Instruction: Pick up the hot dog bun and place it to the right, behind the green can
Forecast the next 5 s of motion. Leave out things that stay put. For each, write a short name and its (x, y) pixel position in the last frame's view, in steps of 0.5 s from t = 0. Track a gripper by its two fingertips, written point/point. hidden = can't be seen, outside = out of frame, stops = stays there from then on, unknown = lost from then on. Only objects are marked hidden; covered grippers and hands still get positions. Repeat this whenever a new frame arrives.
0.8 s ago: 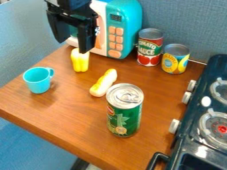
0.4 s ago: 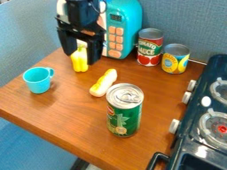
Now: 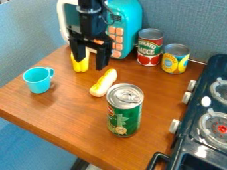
toy hot dog bun: (104, 83) (104, 83) (104, 83) (104, 83) (100, 81) (110, 66) (126, 61) (137, 82) (139, 87) (137, 87) (137, 87)
black robot gripper: (80, 61)/(101, 69) (83, 74)/(102, 83) (89, 79)/(107, 88) (93, 84)/(110, 92) (91, 84)/(106, 91) (100, 70)/(115, 76) (116, 65)/(131, 71) (125, 85)/(141, 91) (127, 89)/(143, 94) (119, 90)/(139, 96) (108, 76)/(129, 82)

